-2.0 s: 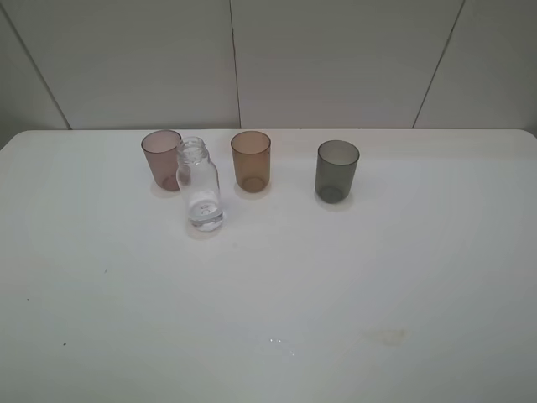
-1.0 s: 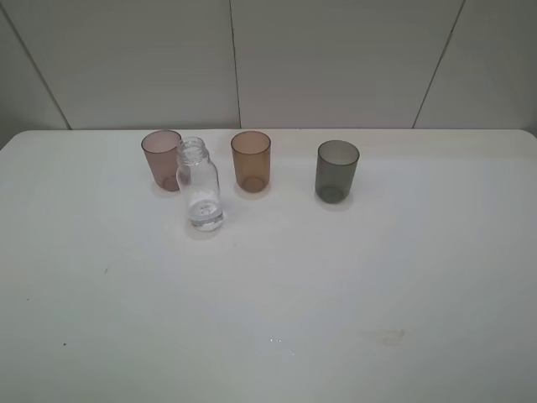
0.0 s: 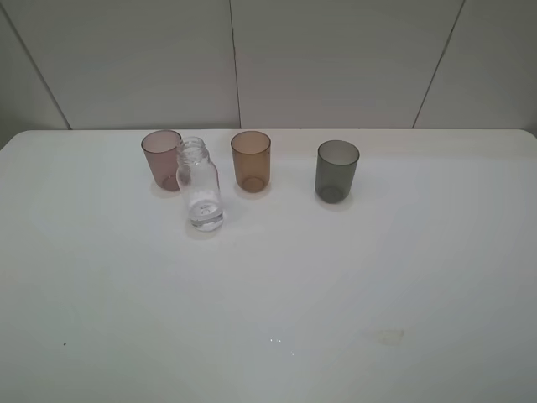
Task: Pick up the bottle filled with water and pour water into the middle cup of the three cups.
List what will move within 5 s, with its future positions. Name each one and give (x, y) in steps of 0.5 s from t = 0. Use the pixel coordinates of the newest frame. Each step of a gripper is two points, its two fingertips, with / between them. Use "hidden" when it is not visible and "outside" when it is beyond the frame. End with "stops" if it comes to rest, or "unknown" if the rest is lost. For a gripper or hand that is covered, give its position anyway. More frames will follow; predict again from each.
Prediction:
black robot gripper: outside (78, 204)/(21, 186) (102, 207)/(46, 189) (132, 211)/(78, 192) (162, 220)/(111, 199) (192, 229)/(145, 203) (215, 212)/(168, 188) (223, 206)/(176, 183) (229, 200)/(181, 179) (232, 193)/(183, 174) (234, 188)/(186, 171)

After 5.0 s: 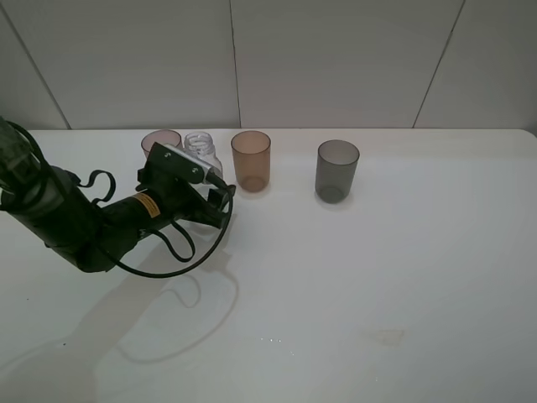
clear plastic bottle: (204, 179) (205, 177) (200, 163) (191, 138) (182, 114) (176, 105) (173, 111) (170, 116) (170, 118) (176, 115) (181, 111)
black robot gripper: (234, 188)/(186, 171) (226, 185)/(193, 173) (220, 172)/(188, 158) (209, 148)/(179, 132) (199, 125)/(170, 106) (191, 116)/(167, 96) (186, 122)/(168, 100) (181, 127)/(169, 103) (178, 133)/(171, 106) (182, 130)/(177, 102) (186, 127)/(182, 99)

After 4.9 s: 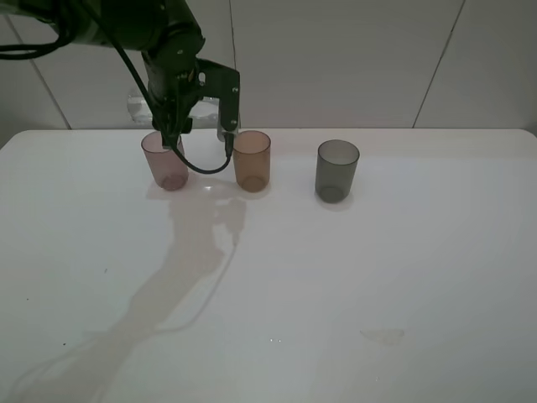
clear plastic bottle: (180, 112) (184, 107) (185, 103) (186, 95) (187, 86) (190, 77) (192, 68) (197, 65) (205, 73) (213, 81) (229, 91)
black robot gripper: (185, 128)/(181, 100) (187, 124)/(185, 96) (185, 123)/(186, 93) (183, 116)/(188, 86) (182, 109)/(190, 79) (183, 100)/(193, 69) (184, 91)/(197, 60) (189, 88)/(201, 56) (202, 95)/(209, 64) (216, 103)/(216, 71) (242, 108)/(222, 81)

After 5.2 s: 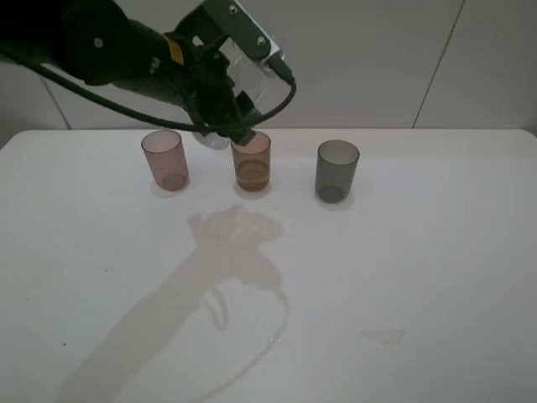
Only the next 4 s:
clear plastic bottle: (236, 95) (210, 140) (211, 183) (210, 198) (209, 203) stops
black robot gripper: (254, 110)/(225, 85) (233, 158)/(195, 143) (238, 193)/(197, 180) (241, 203)/(194, 186) (243, 176)/(187, 159) (221, 100)/(157, 84) (175, 69)/(101, 44) outside outside

